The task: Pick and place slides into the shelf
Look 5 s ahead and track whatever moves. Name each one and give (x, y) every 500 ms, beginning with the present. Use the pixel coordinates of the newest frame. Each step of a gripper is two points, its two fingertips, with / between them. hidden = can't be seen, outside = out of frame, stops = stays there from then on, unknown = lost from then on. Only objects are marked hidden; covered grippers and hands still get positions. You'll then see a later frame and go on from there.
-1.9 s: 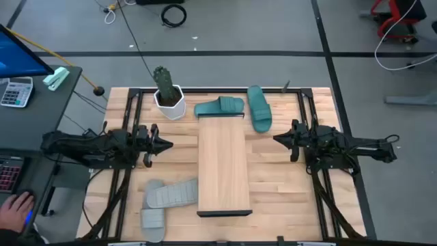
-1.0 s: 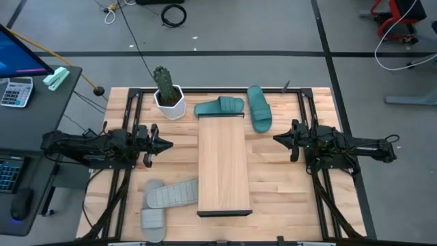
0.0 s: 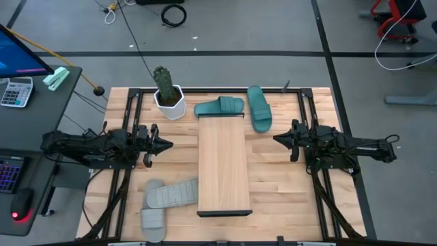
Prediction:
robot's left gripper: (173, 144)/(173, 145) (173, 144)/(173, 145) (173, 144)/(173, 145) (173, 144)/(173, 145) (173, 144)/(173, 145) (173, 142)/(173, 142) (174, 142)/(174, 143) (174, 143)/(174, 144) (174, 137)/(174, 137) stops
robot's right gripper: (273, 138)/(273, 137) (273, 138)/(273, 137) (273, 138)/(273, 137) (273, 138)/(273, 137) (273, 138)/(273, 137) (273, 133)/(273, 133) (274, 128)/(275, 128) (272, 130)/(273, 130) (275, 116)/(275, 116) (274, 106)/(276, 105) (262, 105)/(264, 105)

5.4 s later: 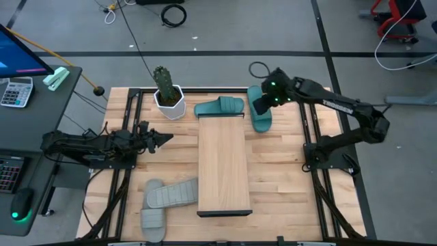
teal slide sandal: (259, 109) (259, 109) (259, 109) (260, 109) (260, 108) (258, 107) (257, 107) (251, 107) (253, 93) (256, 79) (248, 73)
robot's right gripper: (259, 103)/(259, 102) (259, 106)/(264, 104) (264, 112)/(274, 110) (266, 114)/(276, 113) (267, 114)/(278, 114) (260, 112)/(270, 113) (259, 114)/(266, 115) (257, 113)/(259, 113) (257, 109)/(258, 109) (263, 91)/(264, 91) (261, 76)/(262, 75)

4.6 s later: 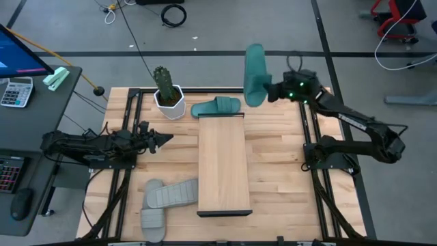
teal slide sandal: (256, 76) (247, 72) (236, 92) (234, 106) (232, 120) (231, 128) (230, 126) stops
robot's right gripper: (263, 84)/(264, 84) (260, 77)/(260, 76) (249, 92)/(250, 90) (247, 109)/(247, 108) (244, 117)/(244, 116) (240, 119)/(240, 118) (240, 117)/(239, 116) (240, 117)/(239, 114) (240, 118)/(239, 113) (241, 119)/(240, 110) (243, 117)/(242, 107)

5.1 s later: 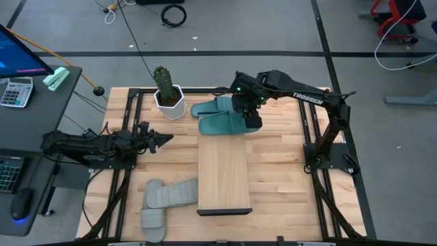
robot's right gripper: (243, 117)/(242, 107) (245, 115)/(245, 106) (251, 111)/(255, 104) (258, 115)/(263, 112) (256, 117)/(262, 116) (254, 119)/(258, 119) (256, 120)/(256, 120) (256, 122)/(256, 122) (257, 124)/(258, 124) stops

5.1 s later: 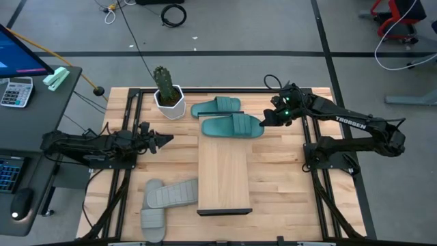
robot's right gripper: (259, 125)/(260, 125) (259, 125)/(260, 125) (258, 124)/(261, 124) (257, 115)/(262, 115) (251, 102)/(255, 103) (243, 94)/(247, 96) (242, 96)/(247, 98) (243, 96)/(247, 98) (241, 91)/(247, 93) (237, 99)/(243, 101) (237, 103)/(243, 105)

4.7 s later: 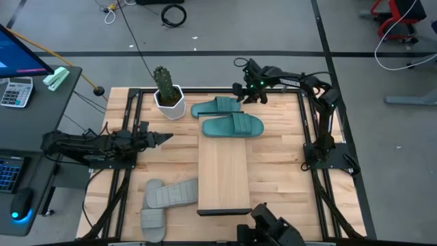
robot's right gripper: (237, 102)/(243, 104) (234, 101)/(240, 103) (232, 103)/(238, 105) (235, 104)/(235, 104) (232, 103)/(232, 103) (223, 98)/(227, 100) (212, 94)/(217, 95) (225, 100)/(231, 99) (232, 104)/(238, 103) (235, 102)/(241, 102) (230, 104)/(236, 104)

